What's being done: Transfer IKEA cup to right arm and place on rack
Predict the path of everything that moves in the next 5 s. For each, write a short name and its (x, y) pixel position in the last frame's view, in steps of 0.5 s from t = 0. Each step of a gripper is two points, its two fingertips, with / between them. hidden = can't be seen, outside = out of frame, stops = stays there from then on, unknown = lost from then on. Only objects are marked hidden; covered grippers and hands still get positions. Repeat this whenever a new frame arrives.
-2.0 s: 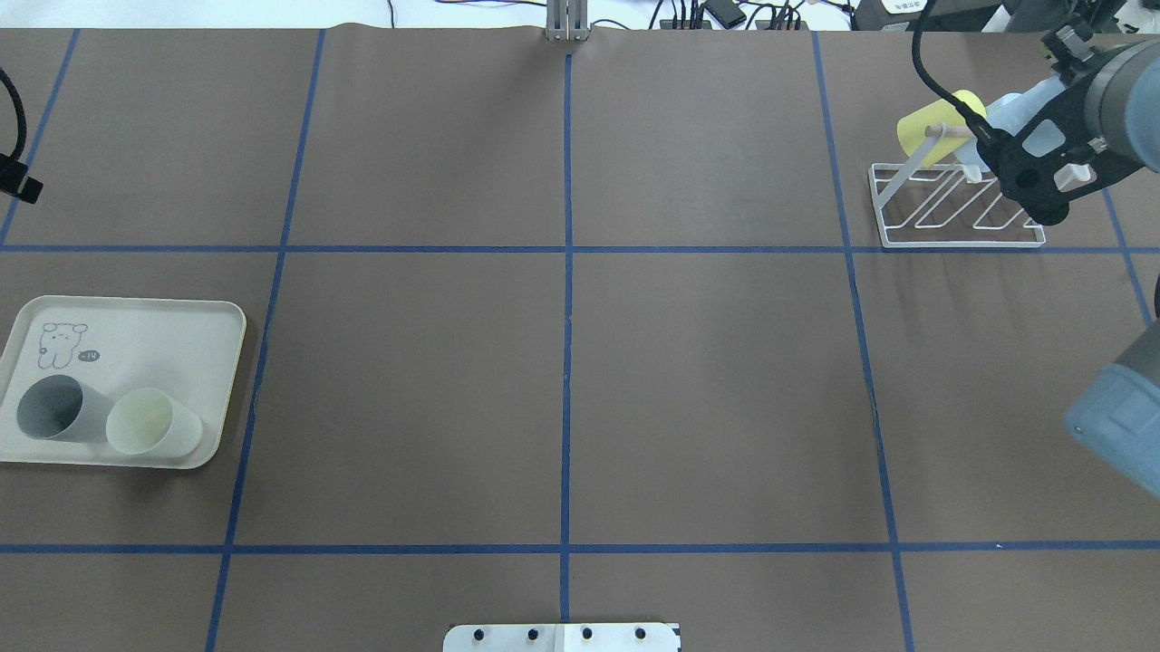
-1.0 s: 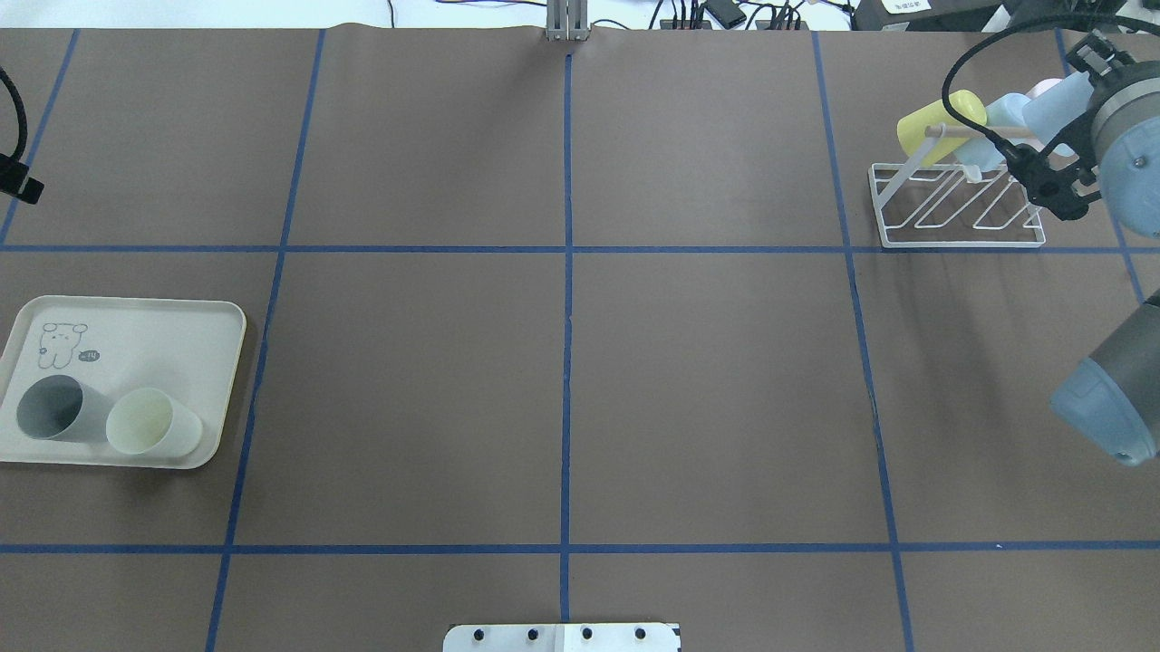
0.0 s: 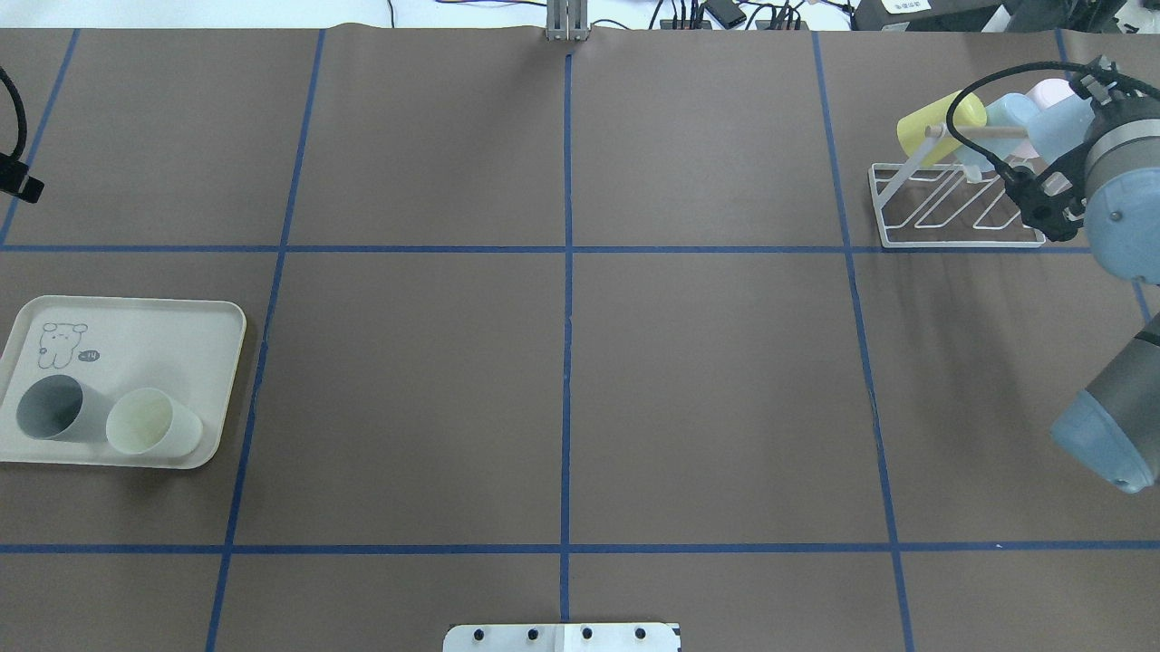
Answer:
light blue cup: (1064, 127) (1056, 140) (1048, 154) (1041, 160) (1038, 165) (1030, 173) (1010, 181) (1006, 186) (1009, 191) hidden hidden
robot's left gripper: outside/(33, 193) outside/(33, 193) outside/(33, 193) outside/(33, 193) outside/(33, 193) outside/(34, 193) outside/(34, 194) outside/(34, 194) outside/(23, 202) outside outside
robot's right gripper: (1143, 111)/(1105, 72) (1127, 130)/(1089, 93) (1122, 138)/(1083, 102) (1113, 144)/(1075, 110) (1105, 155)/(1066, 121) (1099, 160)/(1059, 127) (1097, 161)/(1054, 127) (1096, 164)/(1038, 116) (1040, 143)/(994, 84) (944, 205)/(942, 128) (822, 247)/(859, 178)

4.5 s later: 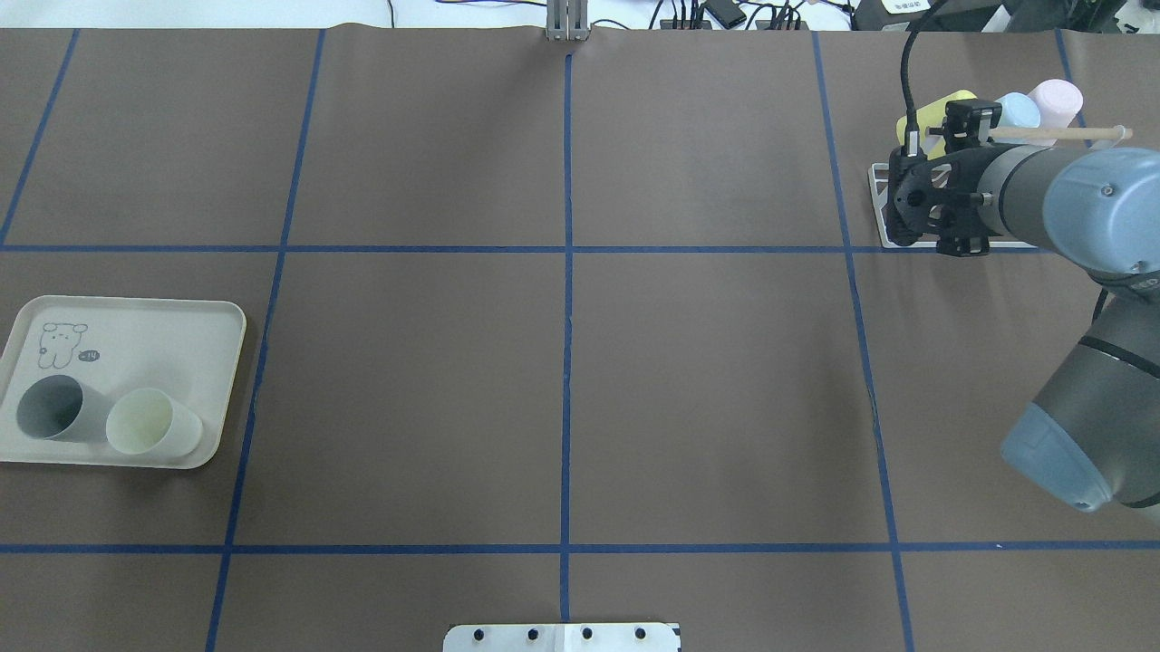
grey cup: (63, 409) (63, 409) (63, 409) (63, 408) (63, 407) (66, 406) (65, 406) (57, 402) (44, 376) (94, 214) (266, 215)
robot's left gripper: outside outside outside/(35, 343) outside/(52, 377) outside/(37, 392) (17, 391)/(38, 395) (31, 397)/(39, 399) (28, 395)/(29, 395) outside (46, 208)/(47, 208) (225, 223)/(226, 222)
robot's right gripper: (935, 211)/(936, 133) (813, 247)/(852, 180) (766, 262)/(812, 203) (761, 269)/(806, 209) (759, 273)/(803, 213) (759, 274)/(803, 215) (758, 276)/(802, 217) (747, 288)/(789, 229) (682, 288)/(717, 228) (629, 320)/(660, 259) (559, 340)/(592, 274)

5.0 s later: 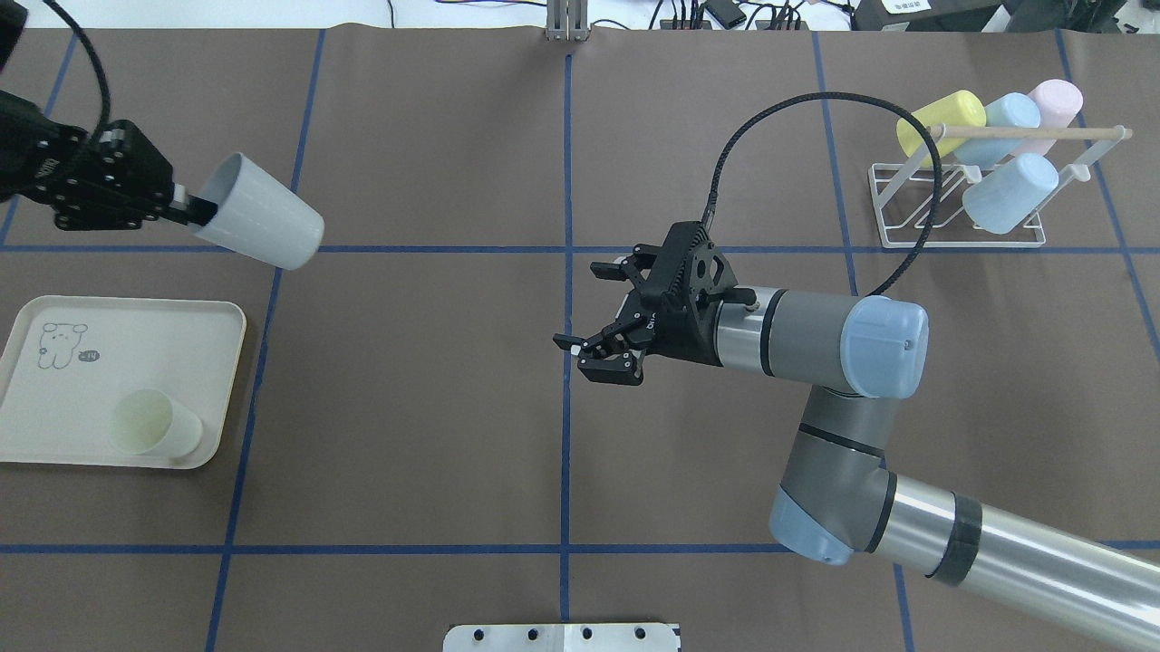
grey cup: (259, 212) (371, 254) (490, 281) (530, 300) (538, 308) (541, 310) (542, 310) (552, 303) (604, 270) (655, 237) (770, 177)
robot's left gripper: (213, 219)/(214, 219) (368, 273)/(370, 272) (452, 290)/(453, 290) (490, 307)/(491, 306) (498, 318)/(499, 317) (500, 322)/(501, 322) (499, 323)/(502, 322) (467, 313)/(510, 288) (404, 276)/(465, 244) (265, 228)/(339, 220) (67, 187)/(149, 205)
robot's right gripper: (563, 340)/(596, 275) (540, 352)/(571, 282) (537, 366)/(566, 293) (534, 369)/(561, 295) (532, 369)/(559, 295) (532, 360)/(557, 294) (531, 353)/(552, 299) (535, 348)/(557, 296) (571, 303)/(594, 252) (647, 273)/(664, 216) (786, 215)/(785, 153)

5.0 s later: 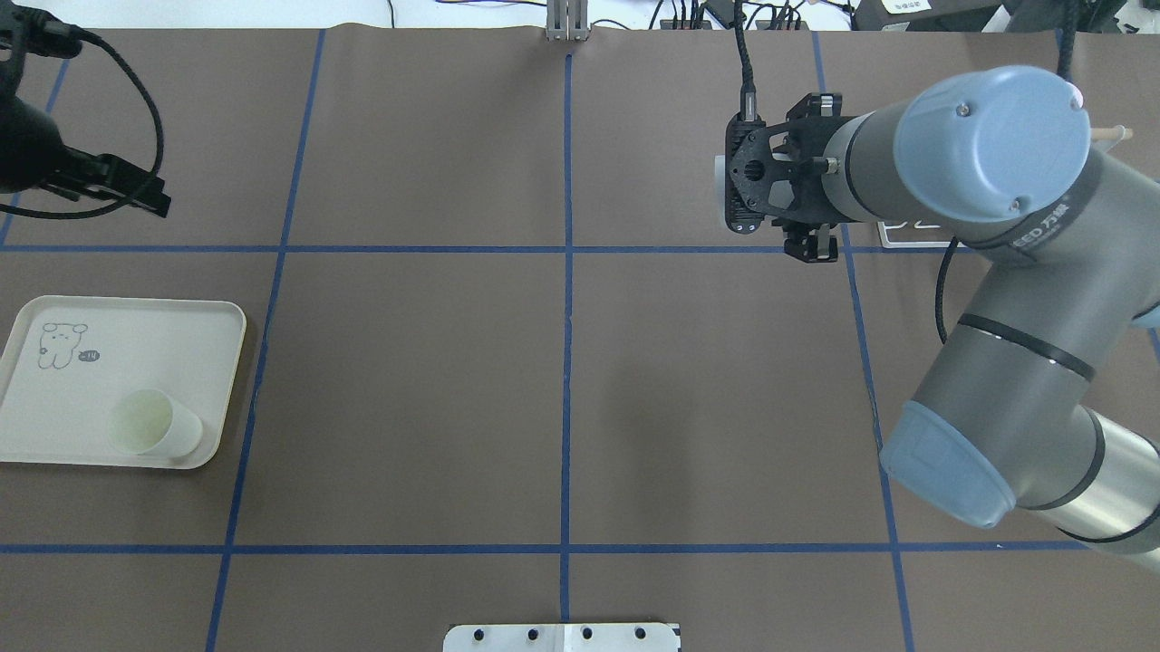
grey cup: (761, 181) (884, 126) (955, 132) (953, 140) (953, 146) (963, 154) (969, 162) (966, 169) hidden hidden hidden
robot's left gripper: (80, 190)/(162, 207) outside/(47, 189) stops
robot's right gripper: (776, 221)/(777, 159) (929, 126)/(897, 73) (1030, 121)/(985, 78) (1027, 128)/(984, 88) (1039, 133)/(997, 95) (1046, 138)/(1005, 101) (1029, 145)/(991, 108) (1022, 152)/(985, 115) (1017, 162)/(974, 122) (1011, 160)/(958, 110) (954, 160)/(916, 96)

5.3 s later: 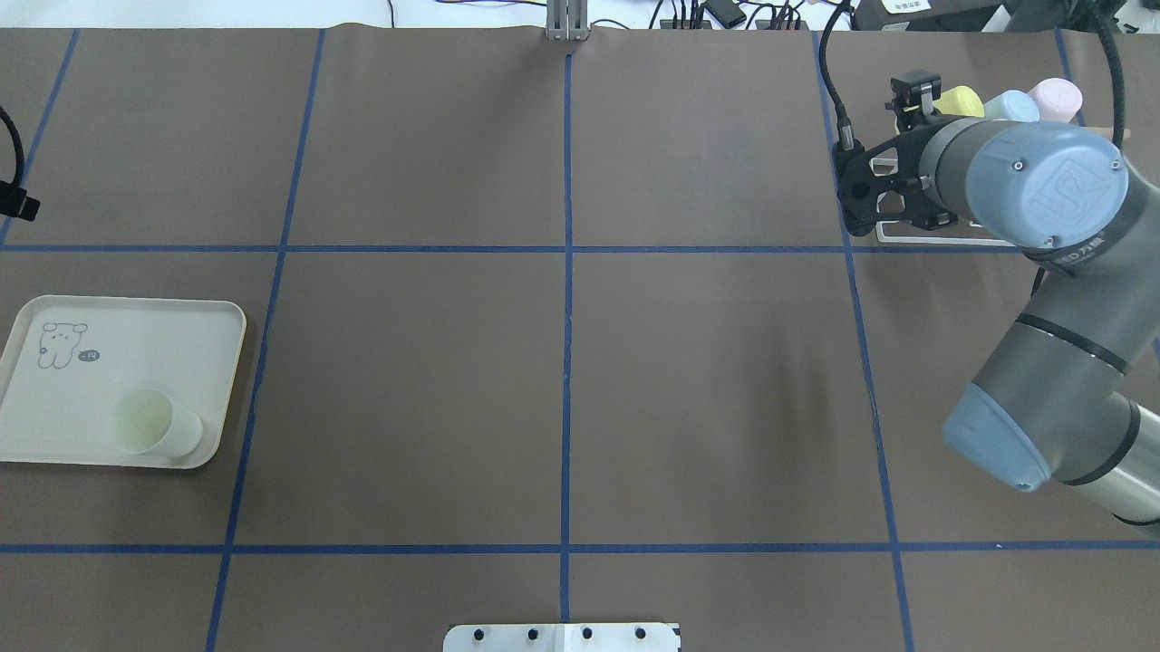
cream white cup: (154, 424) (154, 424) (154, 424) (154, 424) (154, 424) (155, 421) (149, 397) (180, 337) (262, 256) (405, 265) (519, 282)
robot's left gripper: outside/(31, 209) outside/(53, 278) (55, 329)/(124, 337) (66, 368)/(134, 378) (78, 397)/(138, 406) (107, 408)/(132, 413) (116, 399)/(117, 399) (105, 332)/(106, 332) (215, 257)/(216, 256) (367, 268)/(368, 267) (475, 295)/(476, 294)
robot's right gripper: (908, 184)/(892, 108) (787, 241)/(813, 165) (697, 276)/(745, 214) (686, 286)/(736, 226) (683, 292)/(732, 231) (682, 294)/(731, 233) (672, 305)/(719, 244) (599, 315)/(642, 252) (581, 354)/(617, 287) (578, 374)/(606, 306) (566, 379)/(595, 306)

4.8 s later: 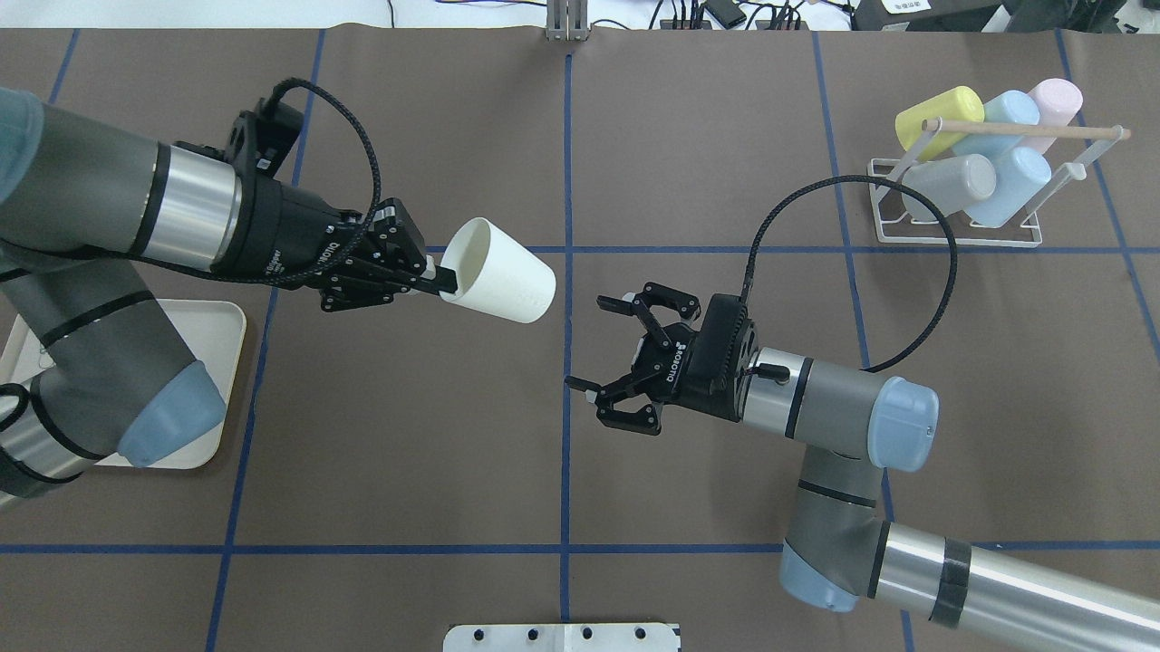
cream white cup: (498, 272) (551, 300) (564, 318) (569, 330) (571, 329) (580, 319) (644, 268) (760, 219) (921, 162) (1095, 121) (1153, 134)
robot's left gripper: (450, 286)/(450, 285) (508, 316)/(509, 315) (520, 334)/(521, 334) (526, 342)/(527, 341) (526, 342)/(528, 340) (476, 323)/(522, 284) (377, 275)/(440, 242) (220, 233)/(299, 229) (10, 189)/(94, 212) outside outside
robot's right gripper: (568, 378)/(597, 306) (564, 379)/(592, 306) (561, 379)/(590, 306) (561, 378)/(589, 307) (558, 370)/(579, 317) (565, 361)/(587, 310) (633, 305)/(651, 252) (758, 254)/(763, 194) (962, 171)/(936, 115) outside/(1126, 67) outside

